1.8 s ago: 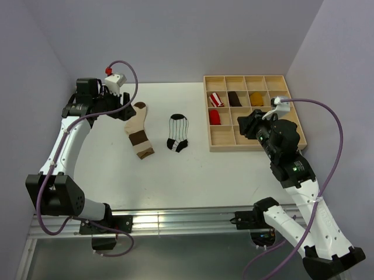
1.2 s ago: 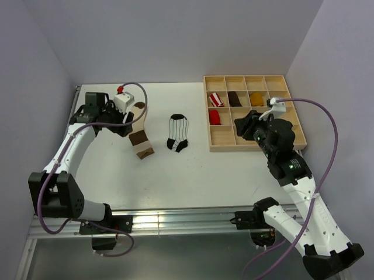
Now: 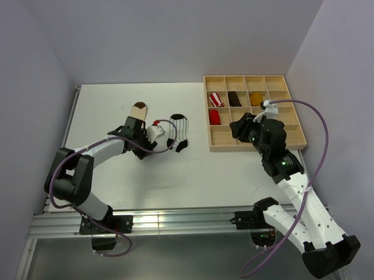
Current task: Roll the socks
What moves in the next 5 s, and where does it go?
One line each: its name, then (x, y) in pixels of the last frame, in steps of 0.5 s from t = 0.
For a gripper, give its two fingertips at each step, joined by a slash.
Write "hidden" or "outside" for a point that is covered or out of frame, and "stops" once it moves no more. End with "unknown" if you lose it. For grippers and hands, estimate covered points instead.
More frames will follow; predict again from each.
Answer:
beige and brown socks: (138, 130) (138, 130) (138, 130) (145, 140) (148, 148) (147, 151) stops
robot's left gripper: (143, 148)/(148, 155) (143, 152)/(148, 158) (147, 152)/(149, 154) (148, 165)/(148, 165) (146, 174)/(146, 174) (146, 177)/(146, 177) (146, 177)/(146, 177) (146, 178)/(146, 178) (146, 180)/(146, 180) (146, 180)/(146, 180) (145, 167)/(145, 168)
robot's right gripper: (231, 123)/(239, 124) (231, 124)/(239, 125) (231, 125)/(238, 126) (223, 129)/(228, 129) (184, 161)/(188, 157) (164, 183)/(170, 175) (153, 181)/(159, 171) (150, 179)/(156, 169) (149, 178)/(152, 173) (149, 178)/(149, 178) (149, 180)/(149, 180)

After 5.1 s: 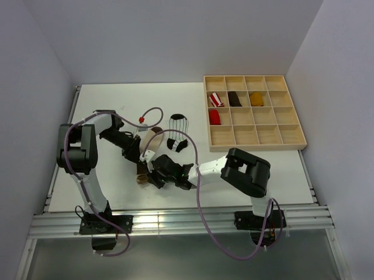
robot's left gripper: (143, 163)/(143, 164) (137, 153)/(138, 156) (130, 151)/(134, 157) (138, 160)/(141, 169) (140, 165)/(142, 173) (142, 164)/(144, 172) (143, 165)/(144, 173) (144, 167)/(145, 171) stops
robot's right gripper: (149, 180)/(149, 180) (149, 176)/(149, 176) (148, 175)/(148, 175) (148, 176)/(148, 176) (150, 175)/(150, 175) (150, 175)/(150, 175) (150, 175)/(150, 175) (150, 176)/(150, 176) (150, 175)/(150, 175) (153, 173)/(156, 173) (171, 170)/(174, 169)

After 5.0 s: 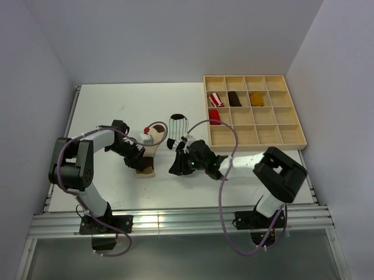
beige and brown socks: (150, 150) (147, 158) (145, 161) stops
robot's left gripper: (143, 170)/(143, 170) (141, 175)/(141, 175) (137, 185)/(137, 185) (137, 185)/(137, 185) (137, 185)/(137, 185) (136, 186)/(136, 186) (137, 182)/(137, 182) (137, 162)/(138, 162) (122, 148)/(123, 149) (130, 161)/(131, 166) (136, 168)/(136, 173)
robot's right gripper: (169, 170)/(173, 170) (147, 177)/(151, 172) (142, 191)/(145, 184) (137, 197)/(140, 189) (138, 193)/(142, 185) (139, 192)/(142, 185) (140, 187)/(140, 187) (140, 187)/(140, 187) (139, 183)/(139, 183) stops

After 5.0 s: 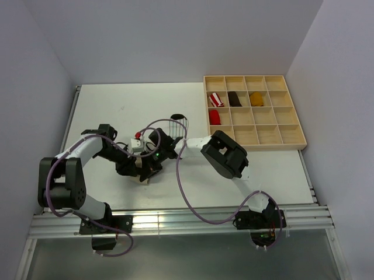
robot's left gripper: (136, 169)/(137, 175) (137, 176)/(137, 178) (137, 177)/(137, 177) (137, 177)/(137, 177) (138, 177)/(138, 177) (136, 182)/(136, 182) (135, 183)/(135, 183) (135, 183)/(135, 183) (133, 180)/(134, 180) (133, 164)/(134, 165) (133, 164)/(134, 165)
robot's right gripper: (141, 181)/(141, 181) (141, 181)/(141, 181) (141, 181)/(142, 181) (151, 177)/(155, 177) (156, 171)/(161, 168) (141, 186)/(145, 179) (138, 192)/(141, 184) (138, 190)/(141, 182) (137, 184)/(137, 184) stops

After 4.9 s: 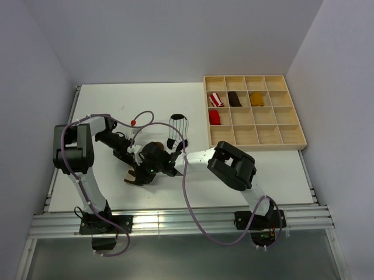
robot's left gripper: (133, 164)/(134, 165) (132, 160)/(134, 162) (130, 152)/(132, 156) (131, 171)/(132, 176) (135, 172)/(136, 178) (136, 177)/(136, 180) (136, 179)/(136, 179) (136, 177)/(136, 177) (136, 177)/(136, 177) (134, 178)/(134, 178) (132, 179)/(132, 179)
robot's right gripper: (137, 183)/(137, 183) (139, 181)/(139, 181) (141, 181)/(141, 181) (142, 181)/(142, 181) (142, 181)/(142, 181) (142, 181)/(142, 181) (143, 180)/(146, 179) (157, 172)/(161, 171) (147, 174)/(152, 169) (140, 185)/(144, 177) (137, 188)/(140, 179)

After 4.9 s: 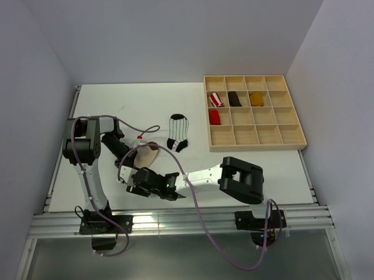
robot's left gripper: (132, 179)/(132, 179) (131, 179)/(131, 179) (130, 178)/(130, 178) (130, 171)/(131, 172) (130, 162)/(131, 162) (135, 163)/(136, 163) (137, 155)/(139, 156) (118, 132)/(121, 133) (117, 145)/(121, 150) (133, 159)/(135, 166) (136, 165)/(138, 171)
robot's right gripper: (138, 187)/(141, 177) (135, 188)/(138, 178) (135, 180)/(135, 180) (135, 178)/(135, 178) (137, 181)/(137, 181) (139, 181)/(139, 181) (142, 180)/(142, 180) stops

